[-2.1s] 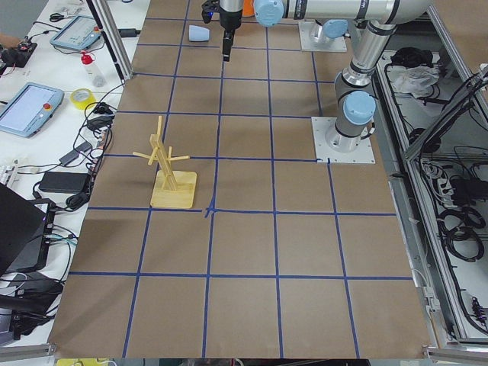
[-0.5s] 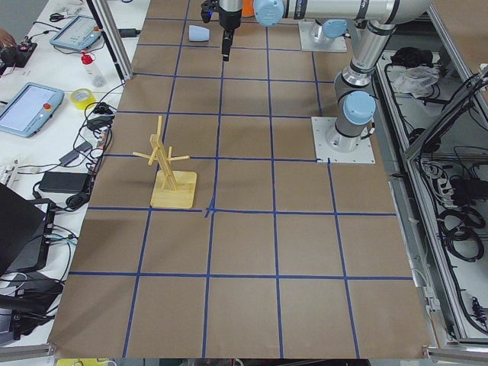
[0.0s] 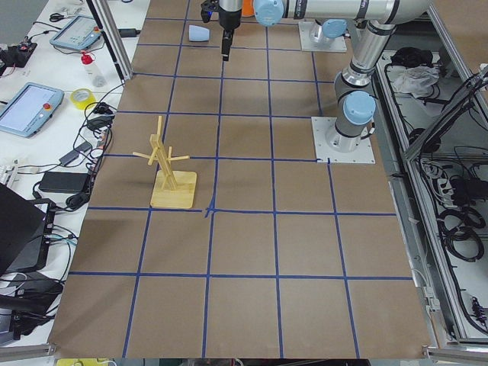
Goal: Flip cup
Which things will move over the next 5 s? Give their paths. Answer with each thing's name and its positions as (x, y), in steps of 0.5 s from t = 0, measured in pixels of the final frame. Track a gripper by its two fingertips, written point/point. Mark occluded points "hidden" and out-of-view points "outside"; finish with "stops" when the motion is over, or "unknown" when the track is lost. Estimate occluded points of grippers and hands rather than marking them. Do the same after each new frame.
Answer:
light blue cup: (199, 34) (199, 34) (199, 34) (199, 34) (199, 34) (197, 32) (194, 31) (193, 32) (197, 50) (201, 69) (206, 80)
left gripper: outside outside outside outside (196, 37)/(197, 29) (195, 37)/(195, 29) (193, 38)/(194, 28) (192, 40)/(193, 31) (193, 54)/(201, 49) (194, 67)/(209, 66) (197, 76)/(215, 77)

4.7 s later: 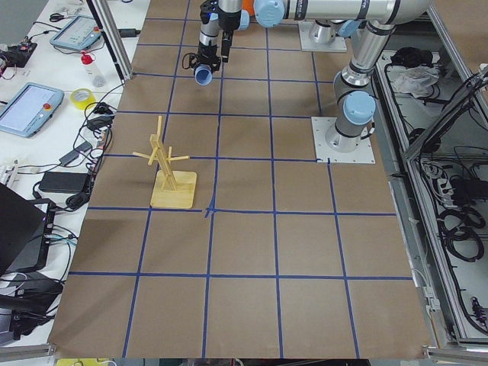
light blue cup: (203, 75) (207, 82) (208, 84) (210, 85) (210, 86) (210, 86) (210, 86) (210, 85) (210, 83) (207, 80) (197, 92)
left gripper: (194, 72)/(212, 72) (199, 79)/(216, 79) (200, 80)/(218, 81) (201, 81)/(219, 82) (203, 58)/(215, 56) (205, 34)/(211, 31) (207, 10)/(208, 5) outside outside outside outside
right gripper: (225, 63)/(226, 55) (225, 63)/(226, 55) (223, 62)/(224, 54) (220, 61)/(222, 53) (217, 72)/(218, 65) (214, 83)/(215, 76) (211, 94)/(211, 88) (209, 86)/(211, 84) (207, 78)/(211, 79) (204, 74)/(208, 76) (195, 87)/(199, 87)

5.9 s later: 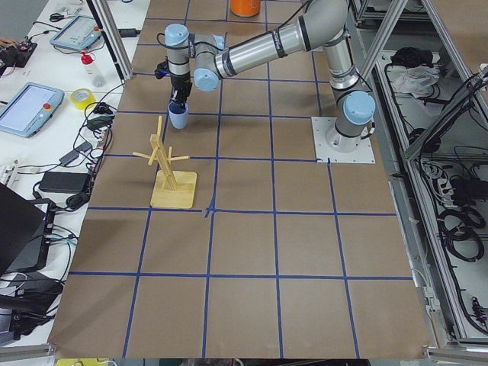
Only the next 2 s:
right gripper: (178, 112)/(181, 108) (179, 115)/(184, 111) (181, 116)/(188, 112) (197, 91)/(202, 86) (213, 66)/(216, 60)

